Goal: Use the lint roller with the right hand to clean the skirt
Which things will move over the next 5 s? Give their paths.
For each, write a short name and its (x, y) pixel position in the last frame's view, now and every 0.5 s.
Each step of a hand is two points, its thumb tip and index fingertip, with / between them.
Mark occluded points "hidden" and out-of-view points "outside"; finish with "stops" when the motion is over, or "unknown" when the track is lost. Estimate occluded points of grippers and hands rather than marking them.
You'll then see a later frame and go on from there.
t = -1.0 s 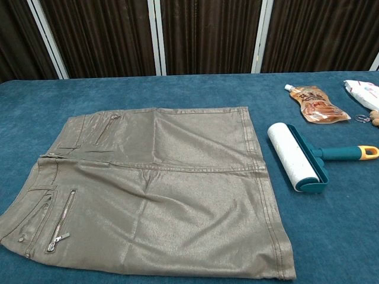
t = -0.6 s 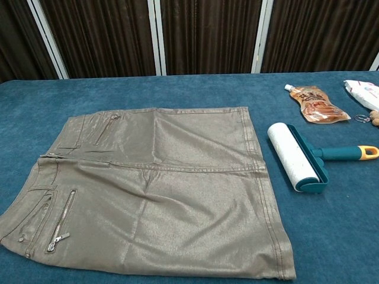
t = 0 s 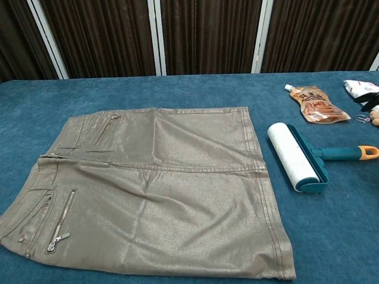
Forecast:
teal lint roller: (310, 157) (310, 157) (310, 157) (304, 149) (272, 129) (209, 146) (208, 147) (247, 125) (216, 150) (156, 192) (209, 150)
five-fingered robot hand: (378, 145)/(361, 110) (346, 159)/(322, 131) (337, 164)/(315, 142) (327, 146)/(314, 137) (299, 122)/(281, 115) (234, 127)/(217, 123) (228, 128)/(211, 123) (262, 108)/(246, 104) (231, 128)/(213, 124) (167, 166)/(149, 161) (221, 130)/(204, 125)

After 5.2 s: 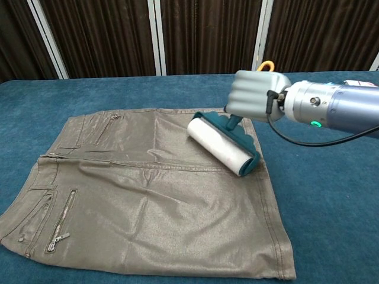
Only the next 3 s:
teal lint roller: (230, 134) (227, 145) (191, 177) (211, 166) (280, 133) (309, 133) (304, 138)
five-fingered robot hand: (243, 115)/(227, 111) (241, 126)/(224, 121) (204, 154)/(186, 149) (225, 146)/(208, 140) (300, 119)/(284, 113) (349, 132)/(318, 110) (365, 151)/(312, 106)

